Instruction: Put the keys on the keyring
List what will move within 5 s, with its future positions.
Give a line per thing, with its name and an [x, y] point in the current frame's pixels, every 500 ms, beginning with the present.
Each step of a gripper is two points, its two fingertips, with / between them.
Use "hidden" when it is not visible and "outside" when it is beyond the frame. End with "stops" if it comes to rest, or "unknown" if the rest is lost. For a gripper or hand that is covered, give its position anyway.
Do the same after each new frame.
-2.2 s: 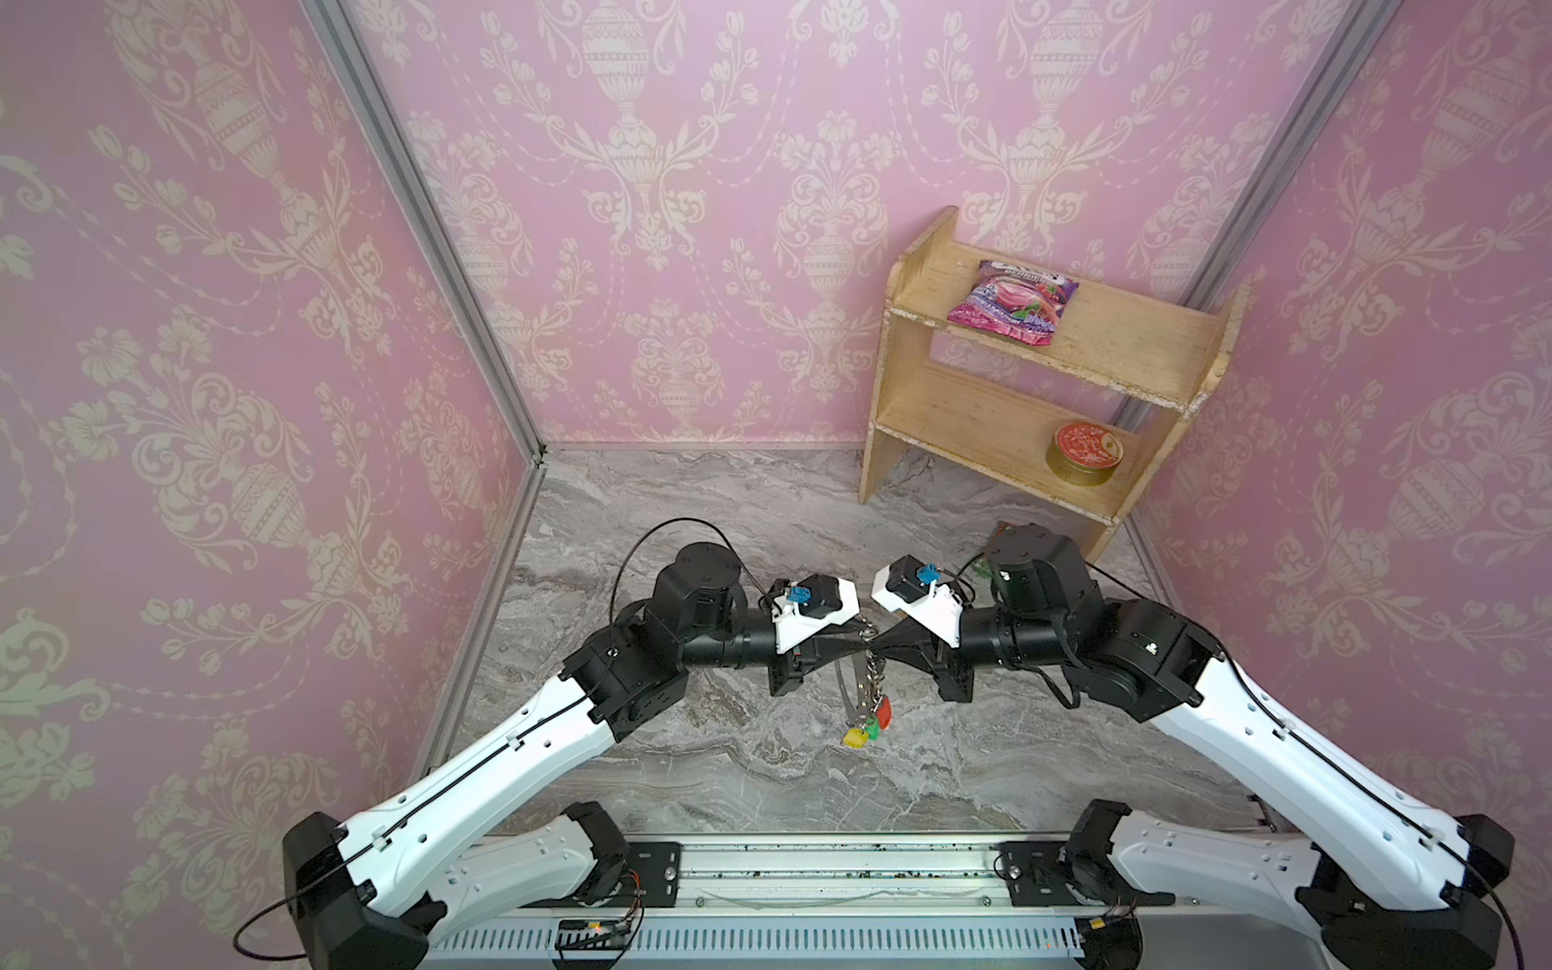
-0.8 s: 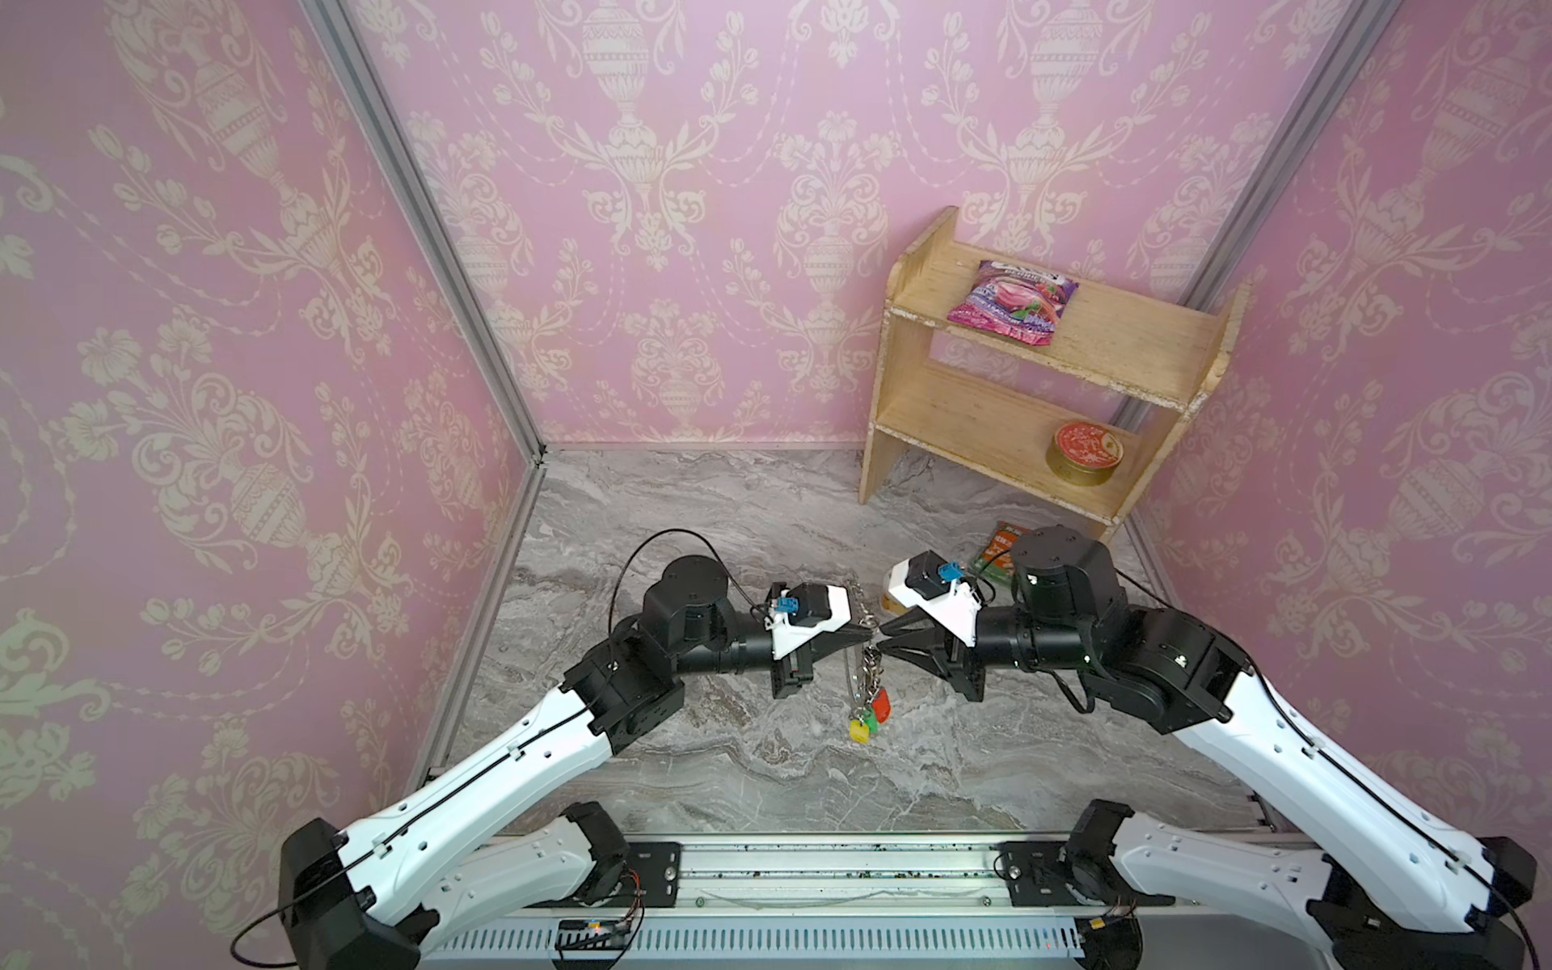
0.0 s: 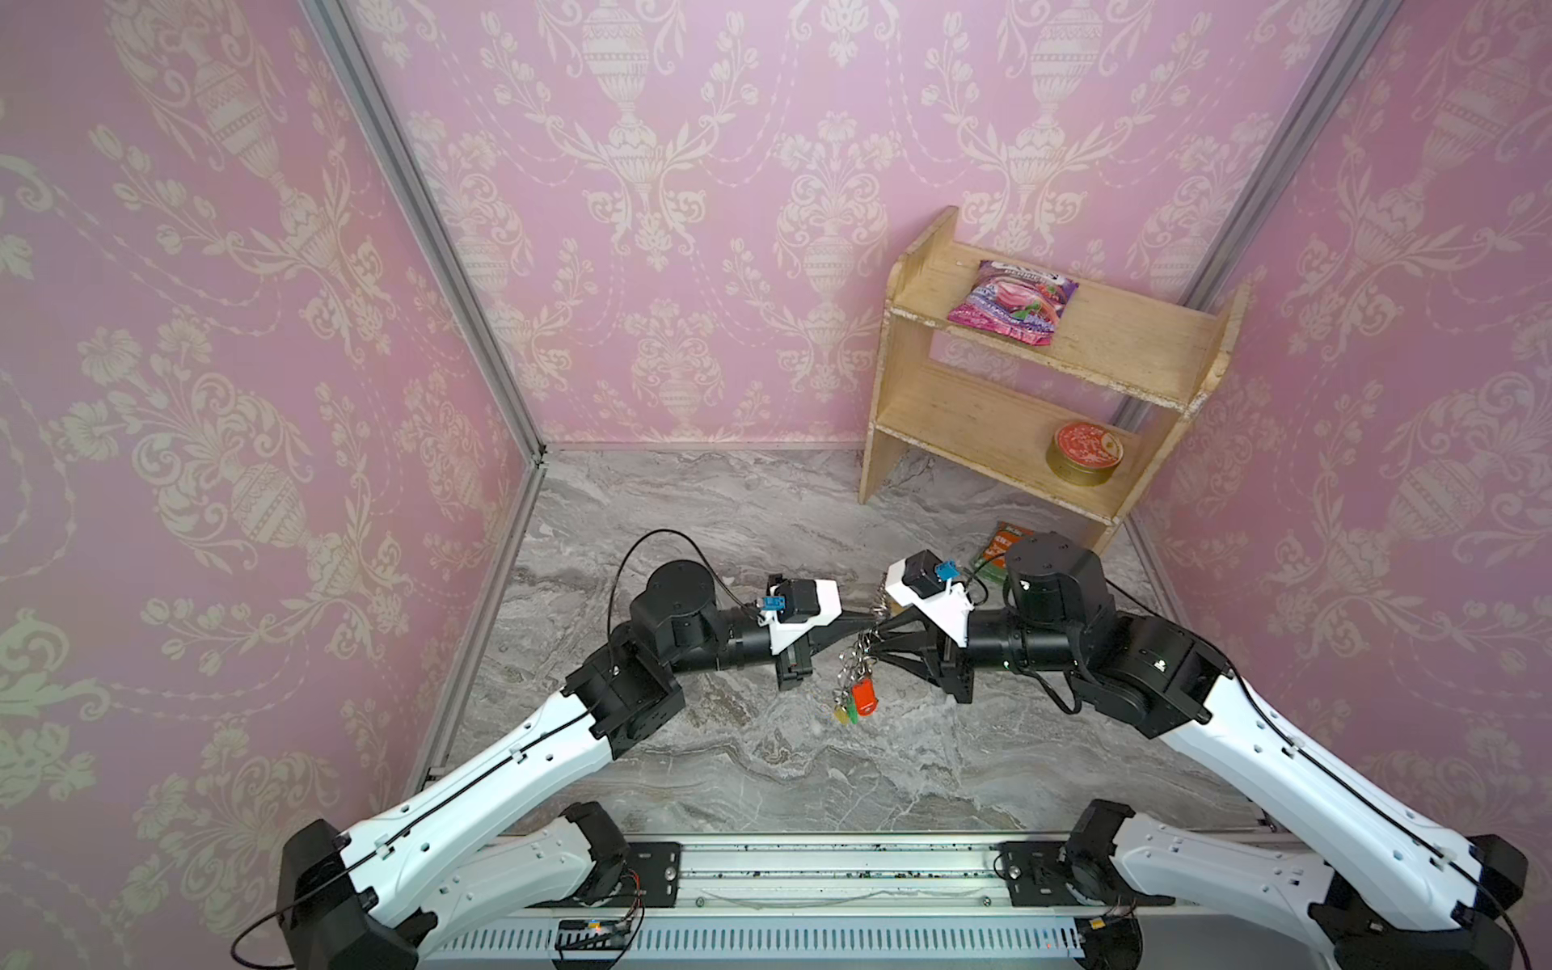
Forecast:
large metal keyring with tagged keys: [856, 657] [849, 660] [839, 644] [833, 624] [839, 622] [858, 639] [856, 645] [858, 641] [860, 643] [862, 650] [862, 667]
robot's right gripper: [868, 649]/[871, 635] [864, 641]/[864, 641] [848, 630]/[848, 630] [836, 622]/[836, 622] [851, 661]/[859, 634] [886, 629]/[892, 606] [876, 617]/[878, 605] [871, 624]/[872, 617] [867, 620]/[867, 620] [870, 629]/[870, 629] [876, 640]/[876, 640]

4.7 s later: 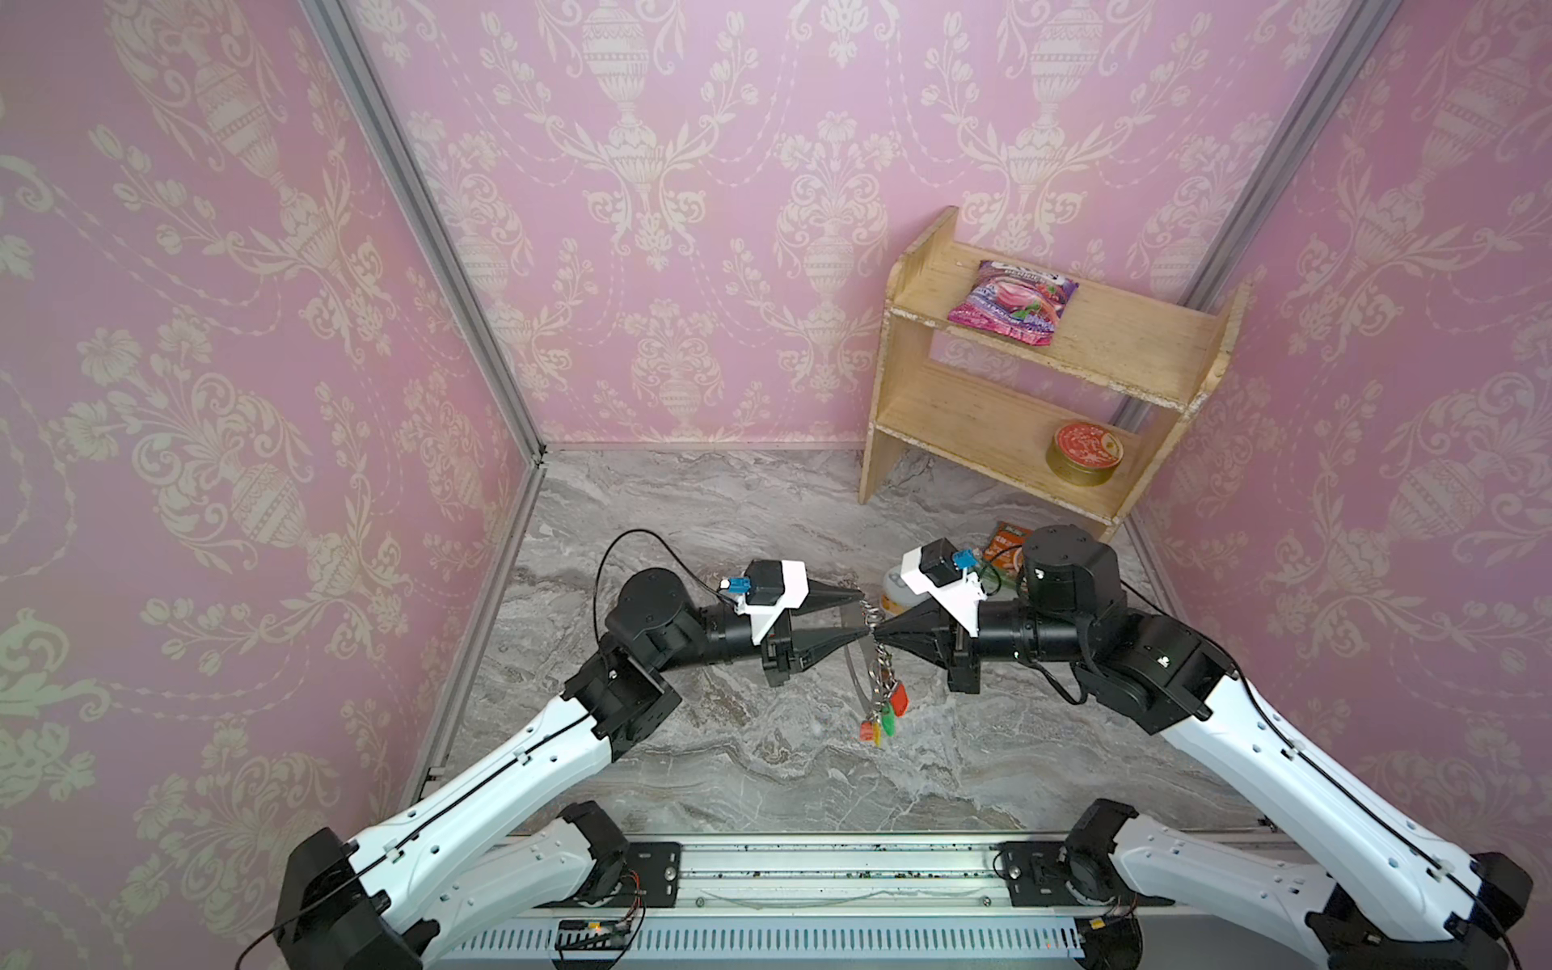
large metal keyring with tagged keys: [871, 662] [858, 669] [863, 668] [868, 667] [869, 663] [865, 654] [862, 644] [868, 643] [856, 640] [832, 635] [840, 644]
robot's left gripper: [861, 596]/[867, 628] [859, 621]/[864, 647] [867, 631]/[870, 648] [874, 632]/[876, 641] [876, 634]/[876, 636] [872, 635]/[872, 636] [873, 614]/[873, 615] [873, 611]/[874, 612] [871, 608]/[872, 608] [869, 599]/[870, 599] [864, 594]/[864, 595]

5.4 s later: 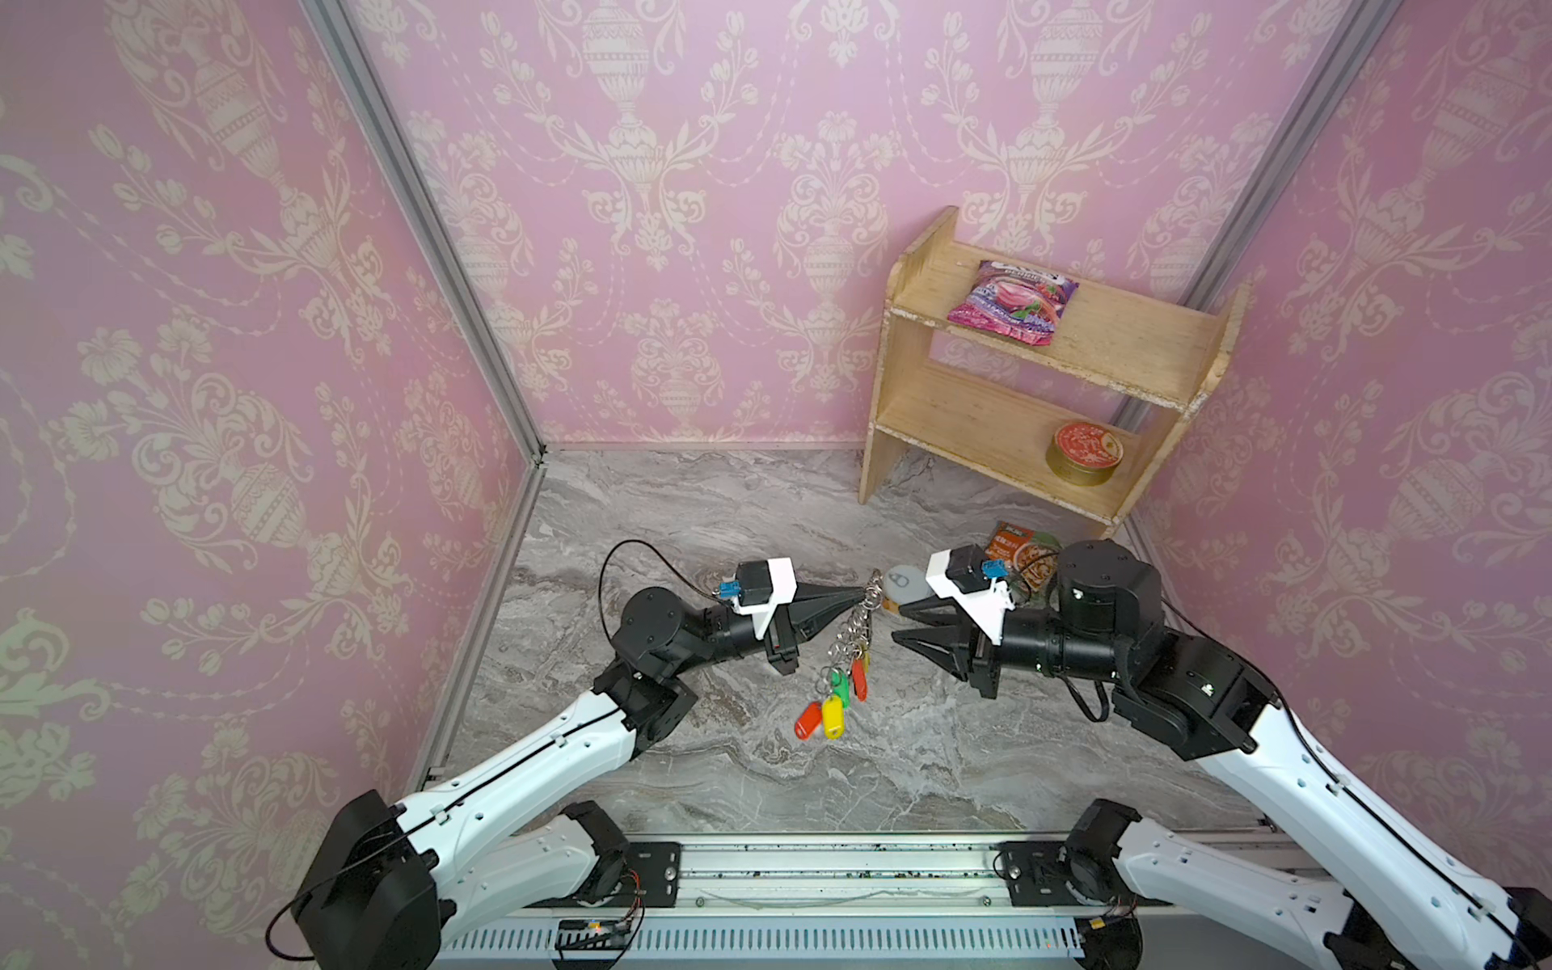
robot's left gripper: [863, 593]/[863, 593] [866, 601]/[866, 602] [866, 603]/[867, 603] [866, 602]/[866, 603] [866, 602]/[866, 602] [865, 596]/[869, 612] [861, 598]/[868, 629] [868, 615]/[870, 630] [873, 624]/[873, 626] stops
robot's right gripper: [892, 635]/[899, 613] [876, 607]/[879, 596] [869, 612]/[871, 604] [866, 615]/[867, 608] [865, 611]/[865, 611] [871, 611]/[871, 611] [871, 624]/[871, 624] [873, 627]/[873, 627] [874, 632]/[874, 632] [877, 631]/[881, 616] [877, 629]/[880, 614]

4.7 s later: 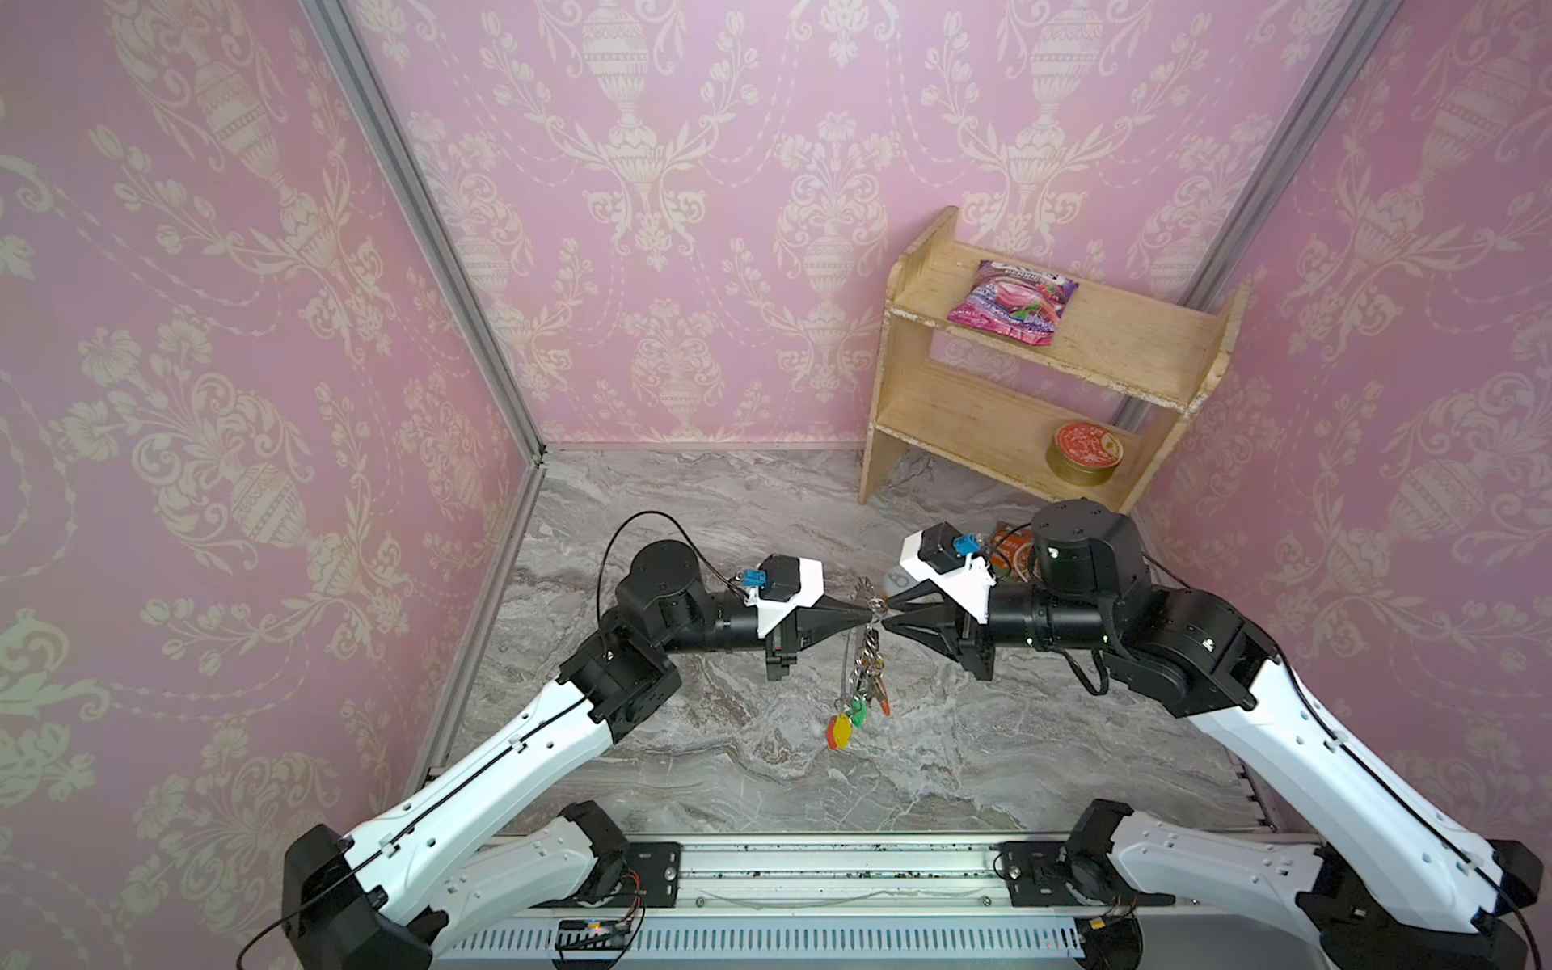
large metal keyring with tagged keys: [861, 657] [853, 639] [844, 626] [853, 636] [858, 629] [863, 629] [861, 630] stops
robot's right gripper: [883, 622]/[887, 606] [873, 633]/[875, 620] [863, 635]/[864, 628] [864, 634]/[865, 628] [866, 640]/[871, 617] [870, 642]/[875, 612] [879, 628]/[884, 602] [874, 630]/[878, 603] [864, 627]/[866, 603] [860, 623]/[860, 622] [881, 626]/[881, 625]

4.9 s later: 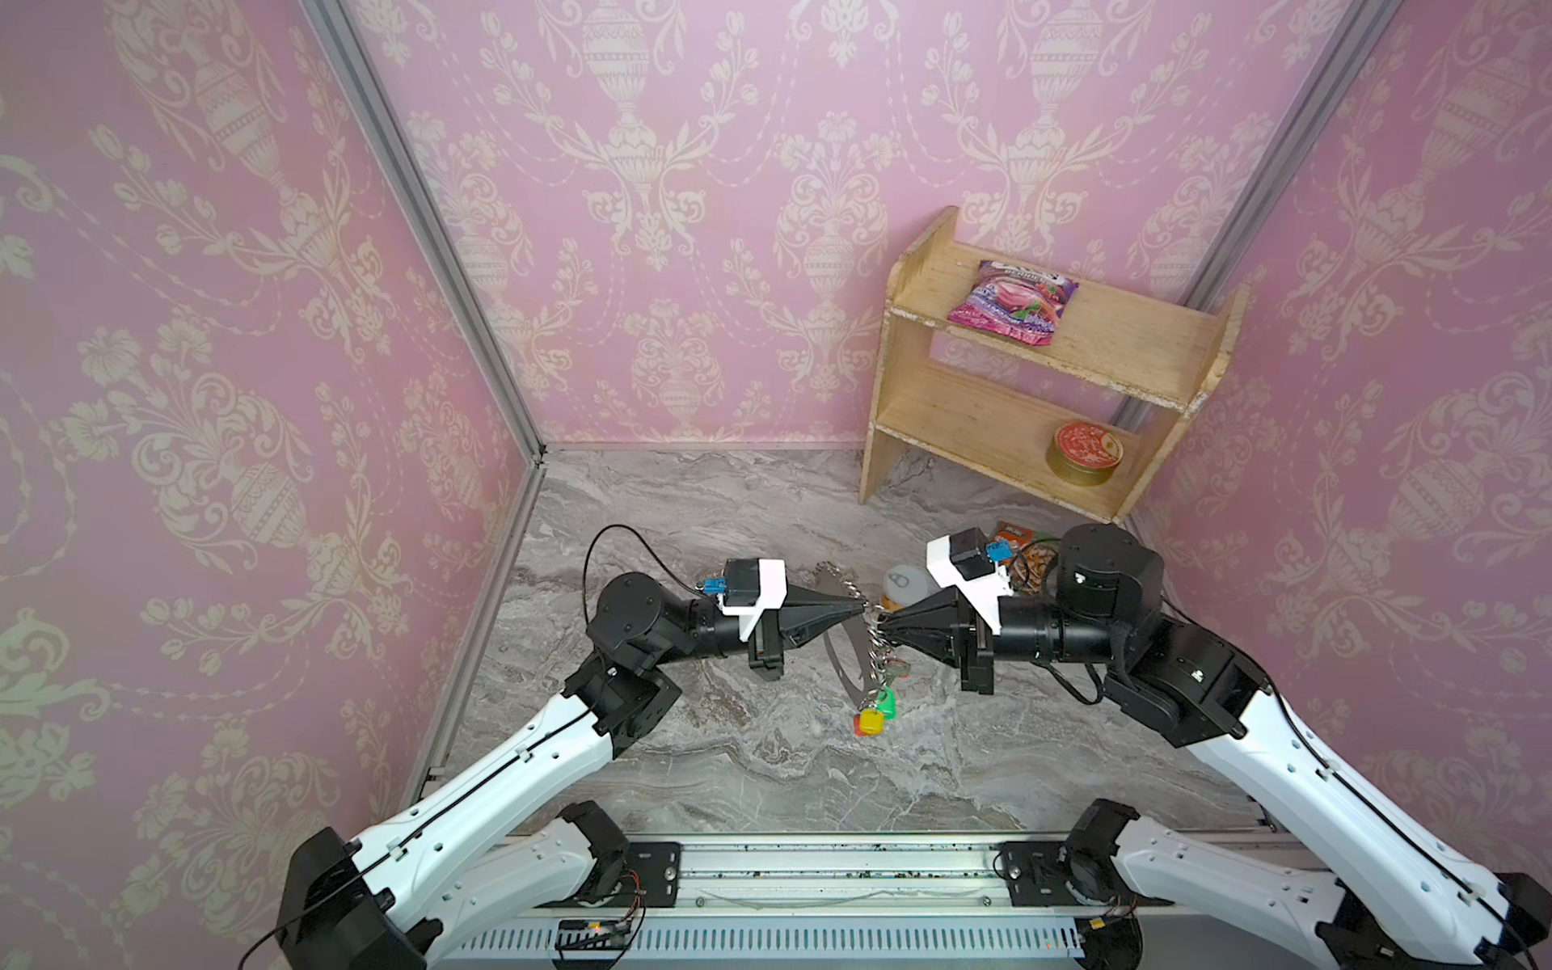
large metal keyring with tagged keys: [849, 638] [861, 635] [859, 647] [852, 667] [836, 690] [824, 703] [807, 717] [779, 729] stops
robot's left gripper: [861, 604]/[861, 605] [865, 602]/[865, 603] [864, 605]/[865, 606] [825, 589]/[842, 643] [739, 593]/[789, 650] [712, 599]/[768, 647] [701, 604]/[759, 650] [690, 603]/[751, 645] [681, 574]/[746, 596] [644, 556]/[707, 563] [610, 572]/[671, 575]
robot's right gripper: [879, 626]/[880, 625] [886, 621]/[886, 620] [879, 621]/[879, 620] [871, 625]/[871, 625] [840, 674]/[840, 674] [856, 691]/[856, 691] [807, 738]/[807, 737] [779, 743]/[793, 722] [847, 637]/[875, 613] [944, 575]/[1000, 562] [971, 590]/[1028, 584]

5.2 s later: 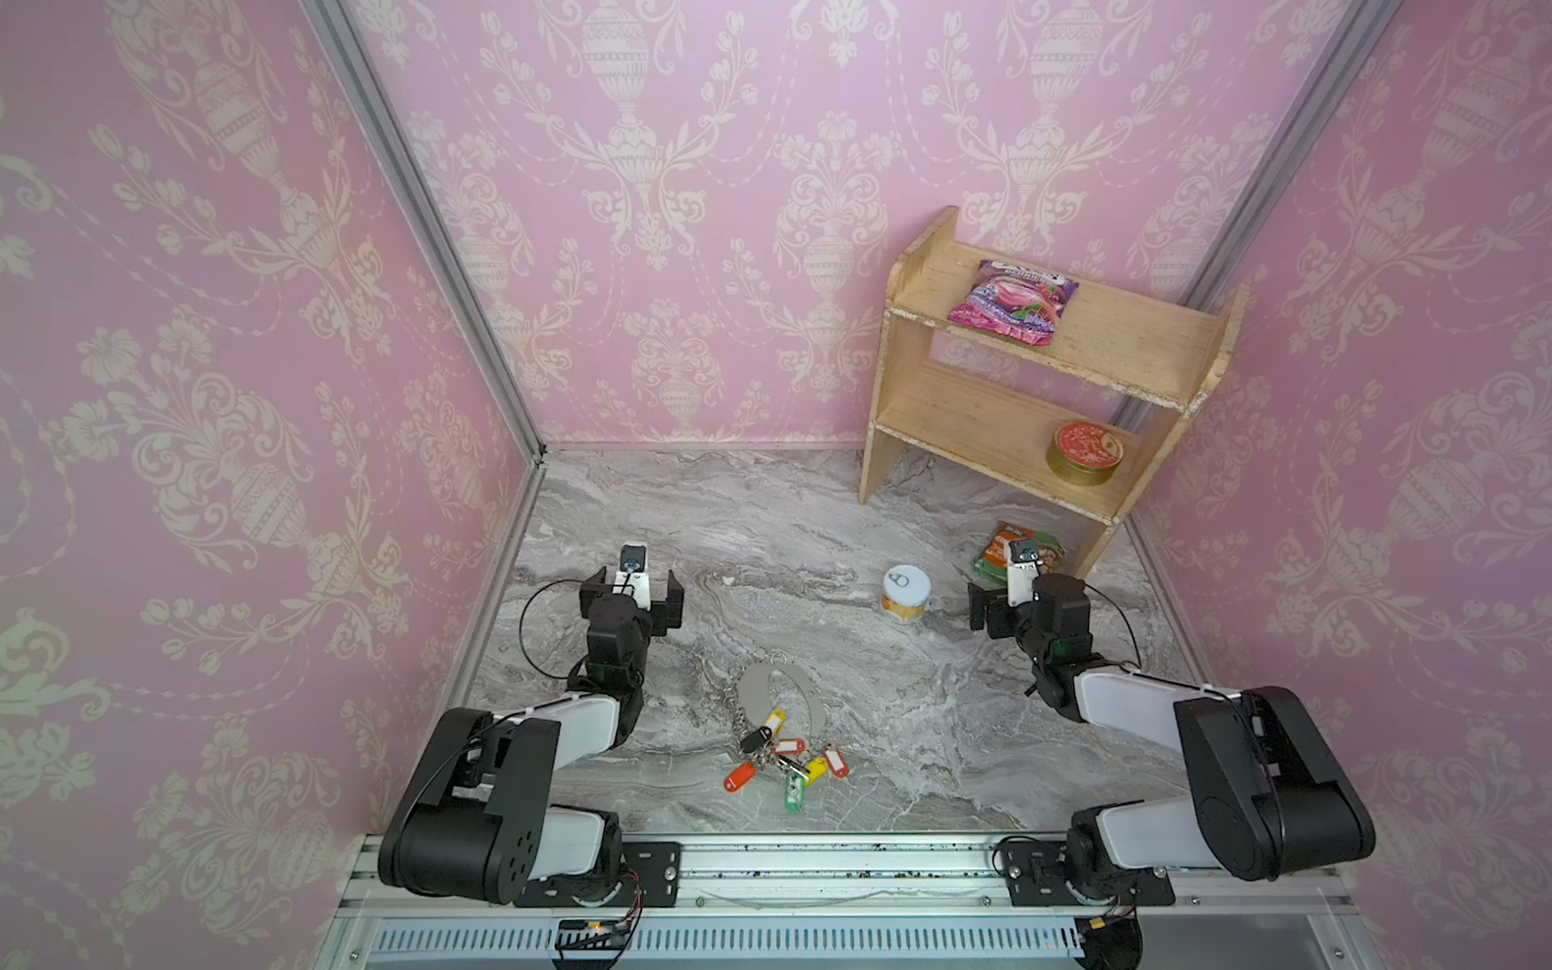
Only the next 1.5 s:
robot's left gripper: [606, 570]/[668, 574] [586, 569]/[649, 567] [598, 602]/[656, 600] [595, 591]/[655, 588]

